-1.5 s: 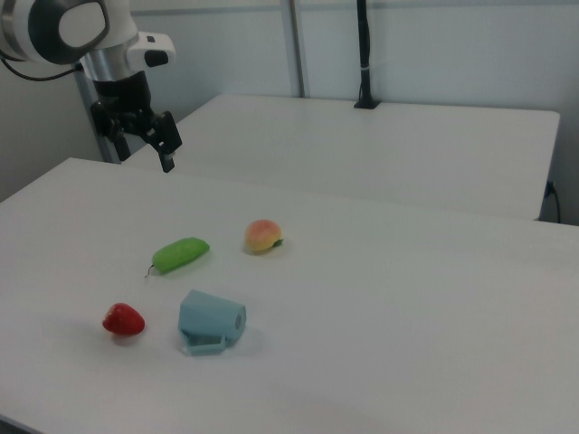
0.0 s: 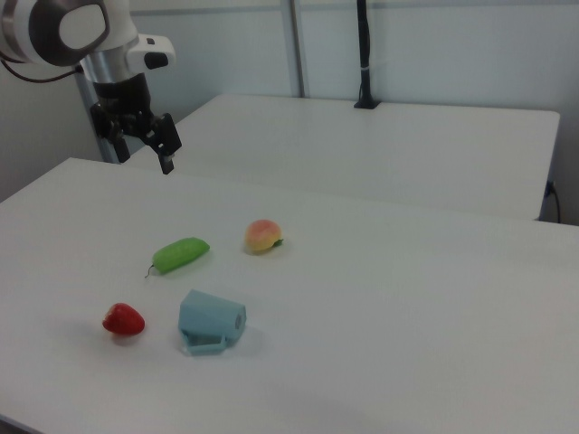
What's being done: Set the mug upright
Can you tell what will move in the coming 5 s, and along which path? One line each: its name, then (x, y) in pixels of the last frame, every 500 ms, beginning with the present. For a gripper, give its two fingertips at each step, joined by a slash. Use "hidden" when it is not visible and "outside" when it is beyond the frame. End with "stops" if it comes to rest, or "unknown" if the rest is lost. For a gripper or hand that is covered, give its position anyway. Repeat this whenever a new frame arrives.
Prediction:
light blue mug: (212, 321) (212, 321) (212, 321) (212, 321) (212, 321) (212, 321) (212, 321) (211, 320) (208, 316) (204, 312) (181, 269)
gripper: (168, 172)/(128, 162) (169, 174)/(130, 164) (153, 172)/(113, 166) (131, 197)/(98, 199) (144, 241)/(117, 253) (175, 259)/(154, 278) (199, 280)/(180, 301) (226, 298)/(209, 320) (232, 306)/(229, 311) (221, 304)/(219, 305) (188, 275)/(186, 275)

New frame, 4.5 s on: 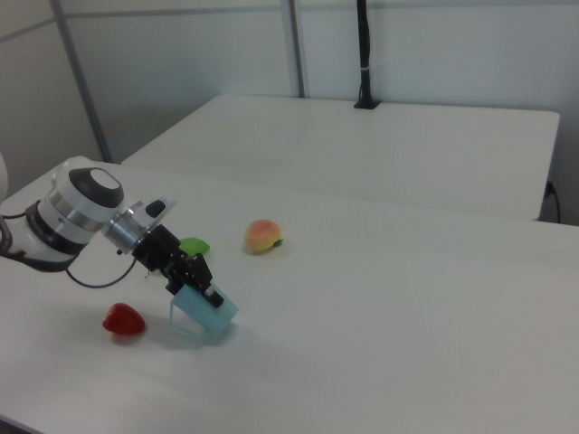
light blue mug: (204, 312) (181, 269) (158, 226) (197, 247) (239, 271) (246, 277) (248, 281) stops
gripper: (221, 304)/(219, 305) (188, 275)/(186, 275) (177, 234)/(174, 233) (222, 249)/(218, 248) (268, 273)/(264, 274) (275, 289)/(272, 289) (283, 286)/(261, 287) (289, 240)/(246, 239) (237, 188)/(195, 177) (168, 163)/(127, 150) (172, 163)/(129, 153)

